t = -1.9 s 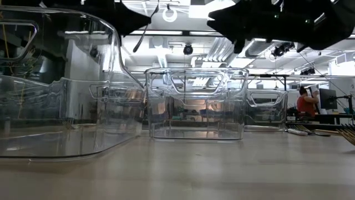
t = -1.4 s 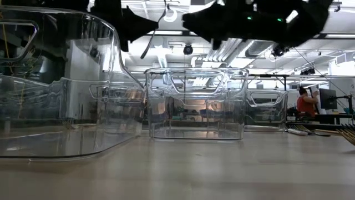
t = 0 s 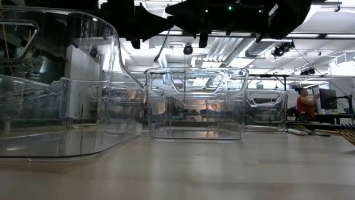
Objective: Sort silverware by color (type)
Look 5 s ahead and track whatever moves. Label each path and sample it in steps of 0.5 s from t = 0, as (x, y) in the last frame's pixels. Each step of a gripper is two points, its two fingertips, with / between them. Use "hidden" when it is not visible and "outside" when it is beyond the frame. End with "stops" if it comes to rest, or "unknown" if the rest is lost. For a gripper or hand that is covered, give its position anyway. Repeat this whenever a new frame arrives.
silver fork: (166, 36) (178, 33) (191, 30) (204, 28) (201, 68) (199, 103) (199, 119) (199, 131) stops
robot's left gripper: (173, 24)/(173, 24) (172, 25)/(172, 24) (149, 18)/(150, 14) (133, 10)/(133, 6) (133, 11)/(133, 6) (133, 11)/(133, 7) (133, 11)/(133, 7) (134, 17)/(134, 13) (134, 24)/(134, 20) (127, 11)/(126, 6) (124, 7)/(122, 2)
robot's right gripper: (167, 11)/(168, 18) (167, 18)/(167, 18) (190, 20)/(190, 20) (200, 17)/(200, 18) (187, 56)/(187, 56) (183, 102)/(184, 102) (183, 96)/(187, 101) (192, 55)/(195, 60) (210, 65)/(212, 66) (242, 60)/(244, 60) (247, 43)/(250, 45)

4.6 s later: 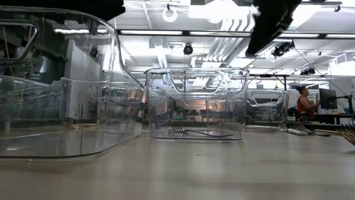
bunch of gold forks: (348, 135) (348, 135) (348, 135) (348, 135) (348, 135) (348, 135) (348, 135) (348, 135) (342, 139) stops
robot's left gripper: (125, 9)/(124, 3) (124, 7)/(122, 2) (124, 9)/(123, 4) (124, 10)/(123, 4) (123, 8)/(122, 3) (116, 2)/outside stops
robot's right gripper: (249, 53)/(252, 53) (244, 43)/(247, 45) (277, 65)/(278, 69) outside outside outside outside outside outside outside (305, 66)/(305, 66)

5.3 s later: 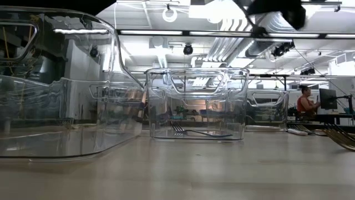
black fork: (247, 18) (191, 18) (163, 22) (160, 20) (157, 18) (142, 19) (128, 21) (124, 23) (127, 30) (129, 41) (129, 59)
robot's left gripper: outside (121, 7)/(119, 1) (132, 13)/(130, 6) (155, 25)/(155, 13) (165, 32)/(165, 21) (162, 34)/(162, 34) (129, 28)/(129, 28) (126, 25)/(126, 25) (133, 41)/(133, 41) (133, 45)/(133, 45) (134, 61)/(134, 61)
robot's right gripper: (244, 13)/(244, 13) (191, 13)/(191, 13) (164, 16)/(164, 16) (162, 10)/(162, 10) (162, 9)/(162, 9) (165, 11)/(165, 12) (195, 30)/(197, 35) (216, 53)/(218, 59) (211, 16)/(212, 24) (211, 23)/(212, 30) (211, 17)/(212, 25)

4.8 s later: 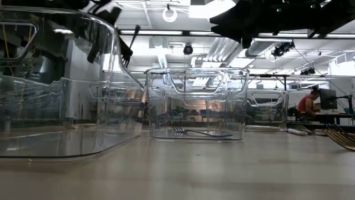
black fork: (130, 47) (128, 77) (127, 102) (130, 114) (132, 119) stops
robot's left gripper: (132, 54)/(132, 54) (134, 85)/(134, 85) (131, 107)/(131, 107) (131, 108)/(132, 108) (138, 83)/(139, 82) (136, 26)/(137, 25) (125, 27)/(125, 26) (125, 23)/(125, 22) (125, 23)/(125, 22) (115, 53)/(120, 52) (90, 87)/(99, 87)

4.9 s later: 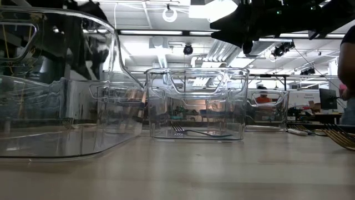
robot's left gripper: (93, 79)/(102, 79) (84, 106)/(93, 108) (78, 113)/(87, 115) (81, 98)/(89, 100) (72, 97)/(72, 97) (74, 101)/(74, 101) (86, 107)/(86, 107) (97, 113)/(97, 113) (98, 106)/(98, 106) (92, 110)/(92, 110) (88, 119)/(88, 119)
robot's right gripper: (211, 27)/(212, 35) (211, 27)/(212, 35) (211, 27)/(212, 36) (211, 27)/(212, 36) (211, 27)/(212, 36) (211, 27)/(212, 36) (211, 27)/(212, 36) (211, 31)/(212, 40) stops

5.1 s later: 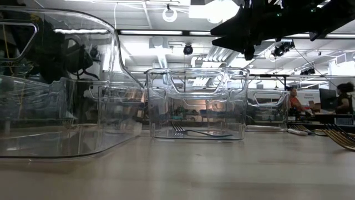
gold fork: (74, 126) (74, 126) (74, 126) (69, 126) (61, 126) (54, 127) stops
clear plastic bin: (69, 84) (69, 84) (69, 84) (69, 84) (69, 84) (69, 84) (69, 84) (69, 84) (69, 83) (67, 79) (63, 68)
robot's left gripper: (87, 120)/(87, 120) (86, 125)/(86, 125) (75, 129)/(75, 129) (64, 129)/(64, 129) (55, 129)/(55, 129) (62, 114)/(62, 114) (76, 97)/(77, 97) (61, 113)/(67, 112) (56, 128)/(65, 127) (55, 129)/(63, 130) (56, 127)/(56, 127)

